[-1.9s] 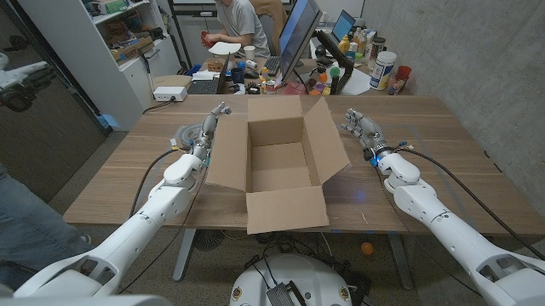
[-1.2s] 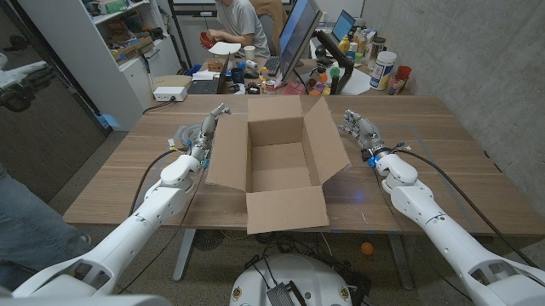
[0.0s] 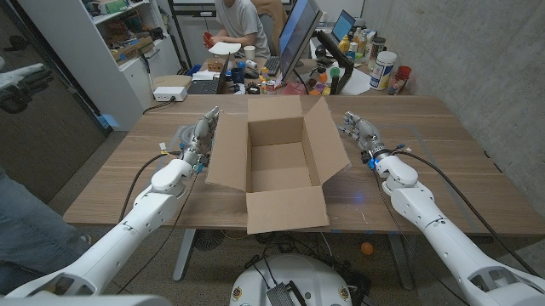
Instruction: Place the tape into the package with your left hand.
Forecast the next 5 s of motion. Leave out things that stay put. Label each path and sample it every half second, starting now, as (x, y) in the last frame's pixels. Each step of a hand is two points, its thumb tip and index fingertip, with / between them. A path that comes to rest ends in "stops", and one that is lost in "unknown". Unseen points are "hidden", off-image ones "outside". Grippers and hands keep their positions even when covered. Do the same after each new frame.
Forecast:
left robot hand: (215, 123)/(218, 109) (212, 128)/(209, 109) (206, 125)/(208, 108) (200, 123)/(205, 108) (192, 120)/(200, 108) (191, 118)/(194, 106) (189, 119)/(189, 106) (183, 126)/(183, 110) (180, 131)/(180, 115) (177, 135)/(177, 118) (174, 137)/(173, 119)
right robot hand: (339, 128)/(345, 117) (339, 130)/(344, 118) (340, 130)/(345, 118) (341, 128)/(346, 116) (344, 125)/(349, 114) (343, 124)/(349, 113) (342, 123)/(348, 112) (341, 120)/(347, 108) stops

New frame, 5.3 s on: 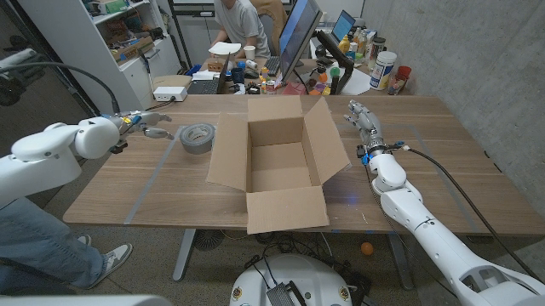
left robot hand: (173, 138)/(171, 120) (175, 140)/(174, 123) (178, 142)/(176, 126) (184, 141)/(182, 125) (190, 141)/(189, 125) (195, 141)/(196, 127) (197, 142)/(201, 131) (199, 143)/(204, 134) (200, 145)/(204, 136) stops
right robot hand: (344, 116)/(350, 105) (345, 117)/(351, 106) (347, 118)/(352, 107) (348, 119)/(353, 108) (349, 120)/(354, 108) (350, 121)/(355, 109) (352, 122)/(357, 111) (353, 122)/(359, 111) (353, 123)/(359, 112) (353, 126)/(359, 115) (353, 128)/(359, 118)

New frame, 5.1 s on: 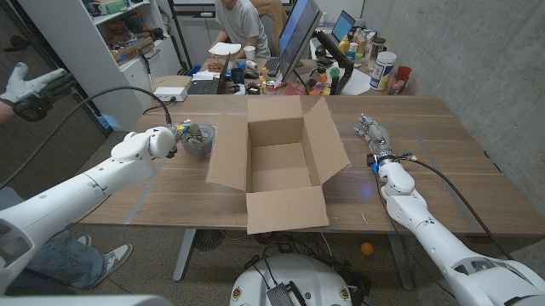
grey duct tape roll: (199, 139) (199, 140) (199, 141) (198, 141) (194, 140) (190, 140) (188, 133) (187, 126) (187, 117) (190, 107) (192, 98)
left robot hand: (201, 150)/(204, 140) (200, 151)/(203, 141) (200, 152)/(203, 141) (199, 153)/(203, 142) (192, 152)/(198, 141) (184, 151)/(193, 140) (180, 144)/(192, 135) (177, 136)/(191, 128) (175, 127)/(190, 121) (178, 117)/(192, 110) (180, 107)/(194, 99)
right robot hand: (353, 128)/(359, 118) (354, 126)/(360, 116) (355, 124)/(360, 113) (355, 122)/(360, 110) (355, 118)/(360, 108) (354, 115)/(359, 105) (355, 114)/(360, 103) (355, 112)/(361, 101) (357, 112)/(362, 101) (360, 113)/(366, 101) (364, 113)/(370, 101)

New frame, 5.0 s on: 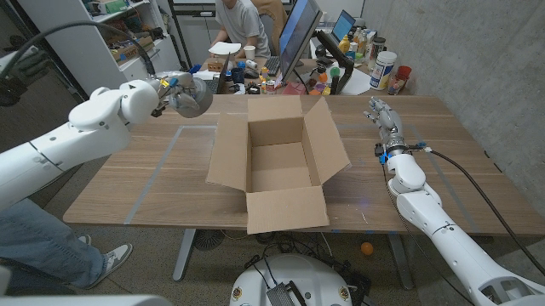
grey duct tape roll: (192, 98) (205, 93) (216, 90) (229, 89) (241, 90) (252, 93) (263, 98) (270, 106) (275, 113) (283, 123) (285, 138)
left robot hand: (180, 107)/(194, 99) (192, 102)/(206, 94) (205, 100)/(218, 89) (219, 99)/(231, 88) (232, 101)/(244, 90) (244, 105)/(255, 93) (256, 112)/(266, 98) (264, 119)/(272, 105) (270, 127)/(277, 113) (278, 137)/(284, 122) (280, 150)/(285, 136)

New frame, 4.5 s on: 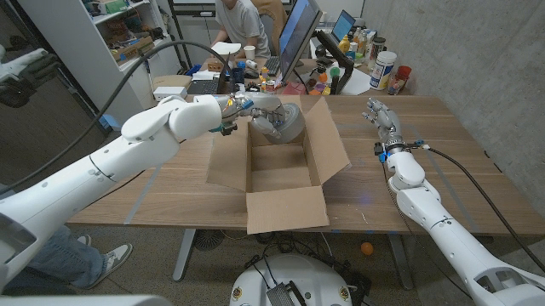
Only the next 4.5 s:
grey duct tape roll: (283, 123) (285, 138) (281, 147) (280, 152) (279, 156) (278, 160) stops
left robot hand: (278, 137)/(284, 122) (280, 150)/(285, 136) (277, 157)/(282, 144) (275, 162)/(281, 148) (274, 165)/(280, 152) (273, 166)/(280, 155) (275, 163)/(282, 158) (274, 159)/(283, 156) (274, 148)/(282, 143) (274, 133)/(282, 126)

